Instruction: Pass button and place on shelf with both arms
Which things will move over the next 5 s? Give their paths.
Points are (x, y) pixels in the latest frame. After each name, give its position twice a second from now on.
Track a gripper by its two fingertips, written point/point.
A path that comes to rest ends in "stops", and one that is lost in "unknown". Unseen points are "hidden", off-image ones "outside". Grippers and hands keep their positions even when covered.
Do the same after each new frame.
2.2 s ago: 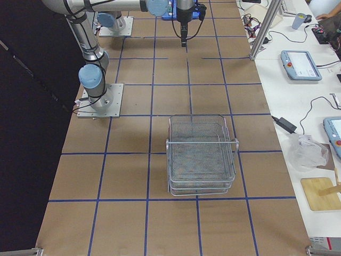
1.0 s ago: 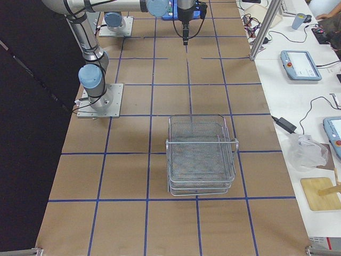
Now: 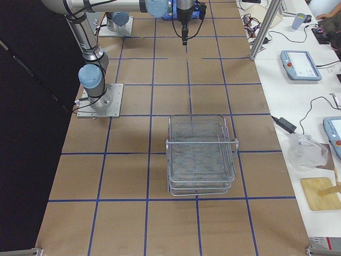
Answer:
right gripper: (185, 45)/(185, 43) (185, 45)/(185, 42) (185, 44)/(185, 42) (185, 44)/(185, 42) (188, 46)/(189, 44) (192, 48)/(194, 46) (191, 40)/(195, 38) (190, 30)/(194, 28) (190, 29)/(194, 26) (191, 27)/(195, 25) (191, 26)/(196, 24)

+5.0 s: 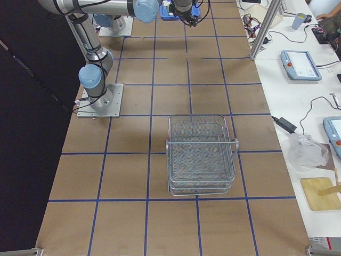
red-capped push button: hidden hidden hidden hidden hidden hidden (195, 63) (202, 119) (199, 124) (197, 129) (196, 131)
right gripper: (191, 26)/(196, 24) (191, 24)/(196, 21) (191, 22)/(196, 19) (192, 21)/(196, 18) (193, 28)/(198, 25) (195, 35)/(199, 32) (198, 68)/(203, 65) (204, 124)/(208, 121) (202, 129)/(206, 125) (200, 133)/(205, 130) (196, 116)/(199, 113)

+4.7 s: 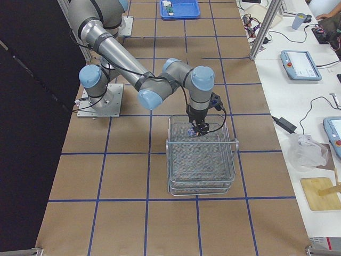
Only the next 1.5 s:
right gripper: (199, 135)/(204, 132) (193, 103)/(196, 100) (187, 71)/(189, 68) (182, 46)/(183, 44)

